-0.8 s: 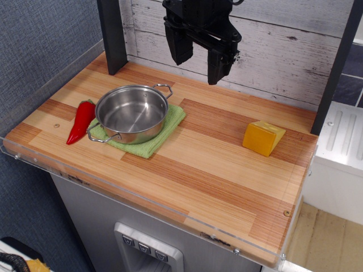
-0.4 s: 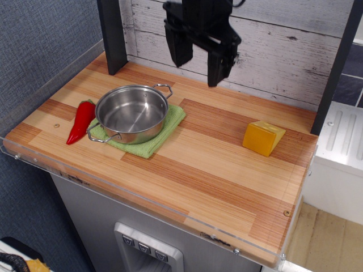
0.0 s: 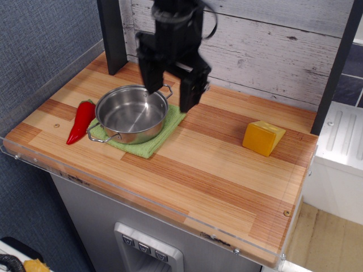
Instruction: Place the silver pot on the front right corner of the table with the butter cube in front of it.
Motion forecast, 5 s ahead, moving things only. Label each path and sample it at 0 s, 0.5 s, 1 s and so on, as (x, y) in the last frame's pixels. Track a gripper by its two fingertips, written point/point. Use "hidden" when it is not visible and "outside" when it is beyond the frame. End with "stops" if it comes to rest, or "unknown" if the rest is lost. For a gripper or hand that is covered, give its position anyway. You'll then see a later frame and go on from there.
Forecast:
silver pot: (132, 114) (132, 114) (132, 114) (130, 115) (120, 119) (119, 114) (130, 101) (156, 105) (188, 144) (208, 174) (206, 177)
green cloth: (138, 125) (138, 125) (138, 125) (136, 125) (127, 128) (123, 128) stops
black robot gripper: (152, 92)/(185, 111) (144, 108)/(176, 126) (135, 123)/(166, 141) (131, 131)/(157, 147) (135, 132)/(148, 141) (136, 124)/(144, 130) (145, 110)/(152, 116) (172, 122)/(179, 128) (203, 169)/(208, 176) (220, 202)/(224, 210) (213, 206)/(217, 214)

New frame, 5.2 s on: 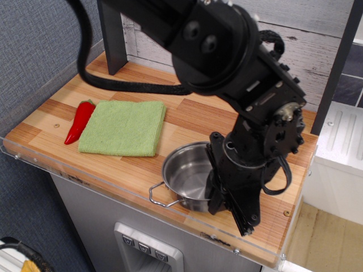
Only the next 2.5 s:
black robot gripper: (209, 206)/(213, 214) (195, 191)/(209, 222) (181, 174)/(208, 217) (141, 121)/(174, 150) (104, 80)/(140, 98) (78, 62)/(114, 73)

